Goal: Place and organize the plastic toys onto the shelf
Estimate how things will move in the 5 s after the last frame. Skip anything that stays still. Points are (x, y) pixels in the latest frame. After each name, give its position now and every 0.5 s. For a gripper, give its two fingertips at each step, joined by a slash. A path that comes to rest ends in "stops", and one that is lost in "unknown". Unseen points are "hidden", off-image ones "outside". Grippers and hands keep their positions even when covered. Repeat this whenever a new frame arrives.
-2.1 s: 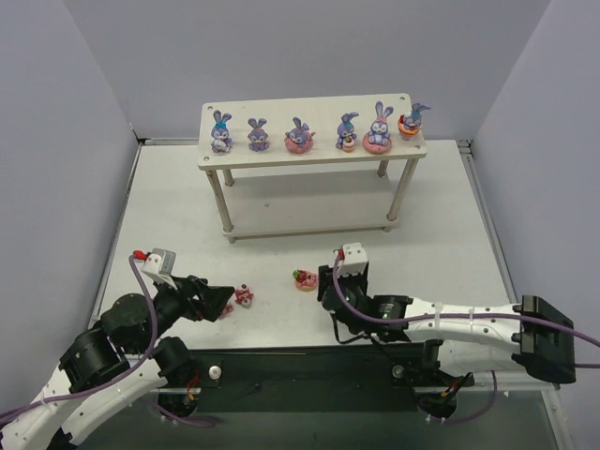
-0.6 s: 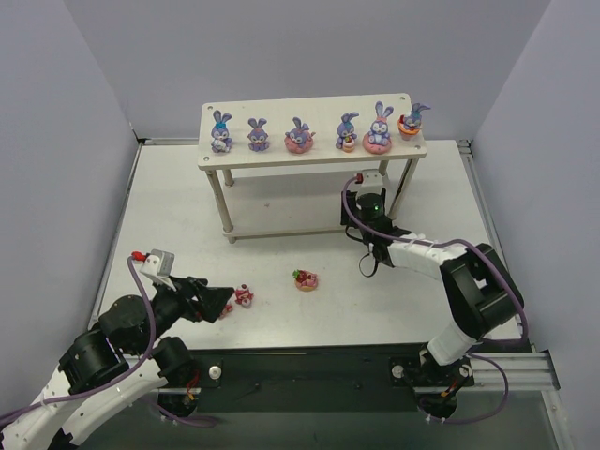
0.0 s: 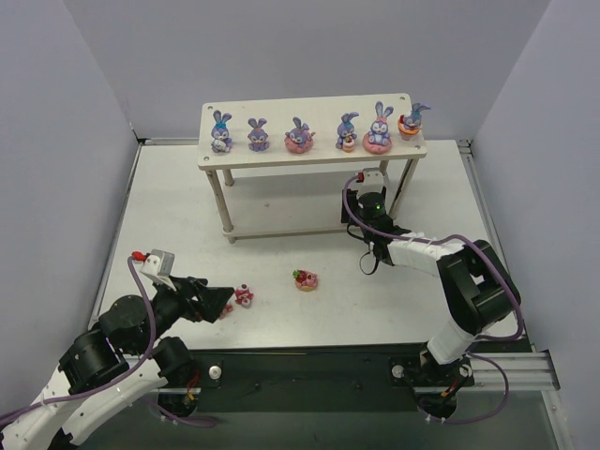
robot's right gripper: (347, 205)/(363, 203) (347, 205)/(364, 203) (348, 208)/(369, 207) (347, 209)/(372, 208) (340, 213)/(368, 209) (303, 273)/(323, 256) (294, 289)/(309, 274) (292, 279)/(309, 265) (294, 272)/(301, 266) (287, 273)/(298, 264) (290, 268)/(297, 263)

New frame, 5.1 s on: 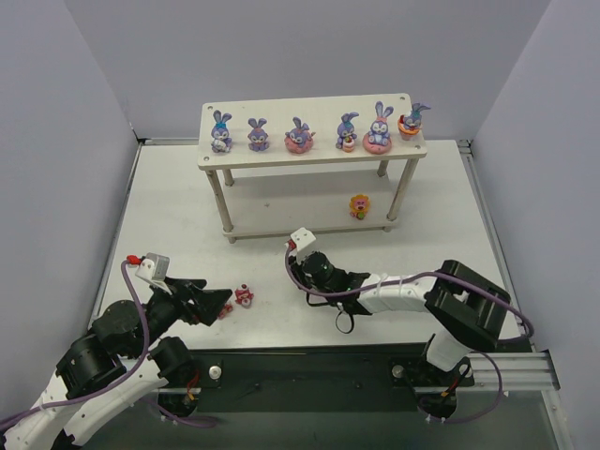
robot's right gripper: (293, 267)/(300, 263) (294, 225)/(302, 221) (309, 210)/(318, 208) (315, 203)/(324, 203) (319, 200)/(327, 200) (321, 198)/(330, 198) (319, 197)/(332, 197) (314, 206)/(332, 205) (276, 247)/(295, 238) (236, 308)/(256, 286) (235, 299)/(255, 283)

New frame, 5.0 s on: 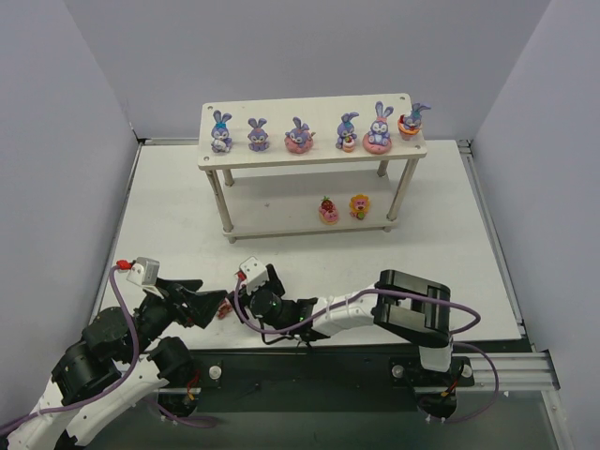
robot's right gripper: (235, 299)/(255, 283) (232, 293)/(247, 283) (235, 292)/(244, 285) (248, 269)/(257, 263) (269, 223)/(280, 219) (282, 209)/(292, 206) (283, 206)/(294, 204) (283, 207)/(294, 205) (278, 208)/(299, 203) (272, 223)/(299, 214) (237, 285)/(259, 260)

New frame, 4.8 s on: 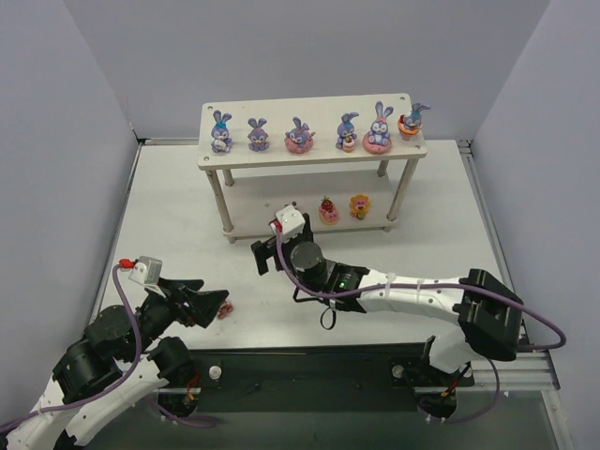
pink and white bear toy: (224, 308) hidden hidden hidden hidden hidden hidden hidden hidden hidden (262, 210)
robot's left gripper: (203, 282)/(228, 291) (199, 282)/(223, 292) (199, 282)/(223, 292) (178, 281)/(204, 278) (173, 280)/(198, 274) (172, 281)/(198, 274) (172, 281)/(198, 274) (172, 281)/(198, 274) (172, 281)/(198, 274) (172, 281)/(198, 274) (178, 281)/(204, 277)
robot's right gripper: (253, 245)/(281, 228) (215, 316)/(232, 288) (199, 309)/(213, 291) (209, 303)/(215, 295) (224, 283)/(231, 277) (249, 219)/(258, 216) (248, 210)/(257, 207) (253, 203)/(262, 201) (251, 203)/(262, 200) (247, 212)/(272, 205) (241, 220)/(272, 208)

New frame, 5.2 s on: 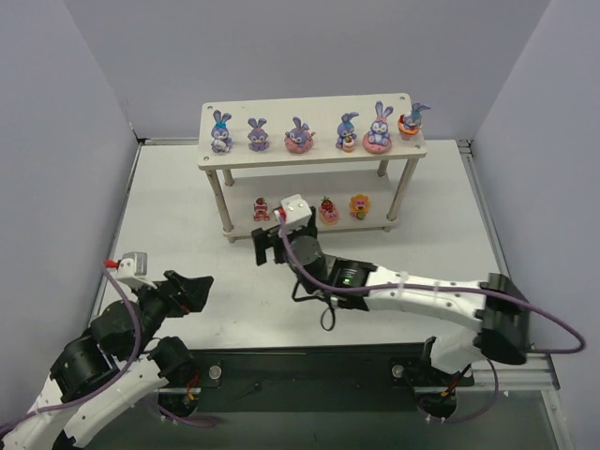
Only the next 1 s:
robot's left gripper: (184, 280)/(212, 277) (199, 270)/(231, 270) (177, 259)/(207, 260)
robot's right gripper: (255, 233)/(285, 220) (357, 249)/(389, 244) (365, 256)/(397, 250)

